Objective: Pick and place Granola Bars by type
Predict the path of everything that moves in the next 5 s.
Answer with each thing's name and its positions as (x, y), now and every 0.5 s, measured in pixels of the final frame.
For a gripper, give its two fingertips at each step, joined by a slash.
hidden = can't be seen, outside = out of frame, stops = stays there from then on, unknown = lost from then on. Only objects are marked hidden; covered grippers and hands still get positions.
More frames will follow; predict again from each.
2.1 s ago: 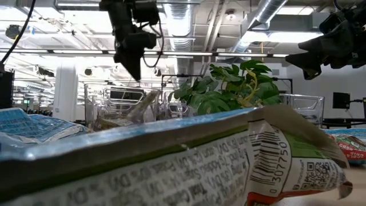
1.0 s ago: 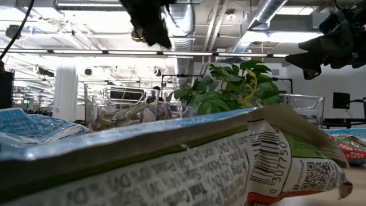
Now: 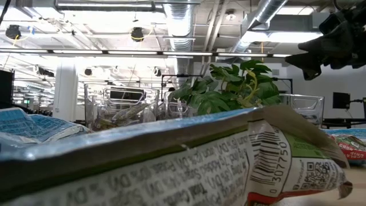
blue and brown wrapped granola bar: (31, 129) (31, 129) (31, 129) (31, 129) (33, 119) (50, 67) (74, 22) (122, 1) (131, 19) (128, 50) (121, 79)
robot's left gripper: outside (8, 13)/outside (27, 74)/outside (69, 116)/outside (67, 136)/outside (23, 153)/(9, 158) (110, 0)/(98, 3) outside (129, 26)/(128, 26) (124, 54)/(123, 54) (118, 82)/(118, 82)

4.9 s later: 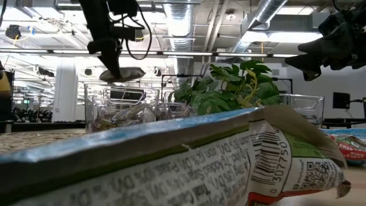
olive-brown wrapped granola bar: (130, 113) (130, 114) (127, 119) (122, 126) (122, 126) (122, 126) (122, 126) (122, 126) (122, 126) (122, 126) hidden
blue and brown wrapped granola bar: (122, 74) (120, 94) (122, 107) (119, 124) (119, 124) (119, 124) (119, 124) (119, 124) (119, 124) (119, 124) hidden
robot's left gripper: (119, 77)/(119, 77) (116, 95)/(115, 95) (121, 94)/(121, 95) (140, 67)/(139, 64) (121, 9)/outside outside (111, 6)/outside (177, 10)/outside (192, 73)/(176, 29) (191, 111)/(95, 3) (228, 120)/(206, 56)

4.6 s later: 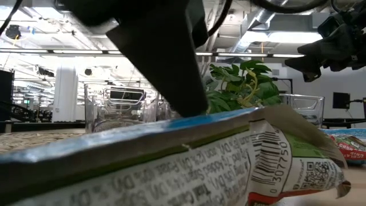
green and white granola bar with barcode: (186, 163) (184, 161) (184, 162) (187, 162) (189, 153) (232, 71) (274, 2) hidden hidden (248, 18) (258, 46)
robot's left gripper: (198, 108)/(124, 10) (226, 147)/(192, 118) (228, 159)/outside (217, 171)/(202, 170) (242, 155)/(242, 155) outside outside outside outside (247, 8)/(247, 8) (254, 43)/(254, 43)

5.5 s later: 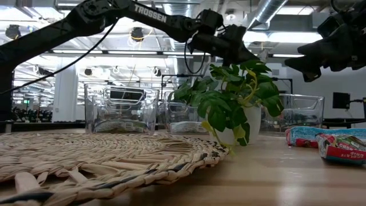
green and white granola bar with barcode: (262, 62) (268, 81) (275, 100) (280, 112) (282, 114) (285, 116) (288, 118) (292, 120) stops
robot's left gripper: (256, 59)/(256, 59) (259, 66)/(260, 64) (259, 67)/(263, 59) (267, 49)/(271, 44) (247, 37)/(250, 31) (197, 26)/(195, 16) (147, 9)/outside (106, 43)/(100, 30) (89, 55)/(76, 43) (88, 50)/(73, 44) (93, 41)/(83, 37)

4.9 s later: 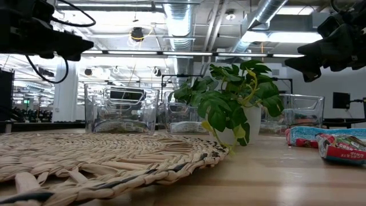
blue and red wrapped granola bar: (325, 136) (325, 136) (325, 136) (325, 136) (325, 136) (325, 136) (325, 136) (324, 136) (322, 135) (321, 135) (316, 135)
robot's right gripper: (297, 53)/(285, 63) (297, 53)/(285, 63) (297, 53)/(285, 63) (297, 53)/(285, 63) (292, 48)/(289, 67) (317, 61)/(311, 79) (362, 110)/(353, 113) (336, 125)/(333, 122) (333, 140)/(329, 135) (326, 141)/(324, 139) (298, 104)/(299, 104)

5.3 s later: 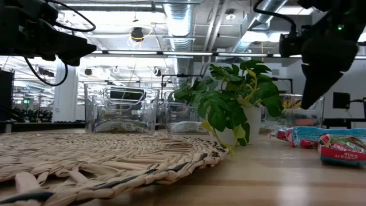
robot's right gripper: (303, 107)/(303, 107) (315, 123)/(312, 120) (315, 131)/(311, 127) (318, 144)/(314, 139) (312, 140)/(310, 138) (307, 131)/(307, 131) (306, 131)/(305, 131) (305, 129)/(303, 129) (311, 139)/(308, 137) (312, 142)/(309, 141) (310, 141)/(310, 141)

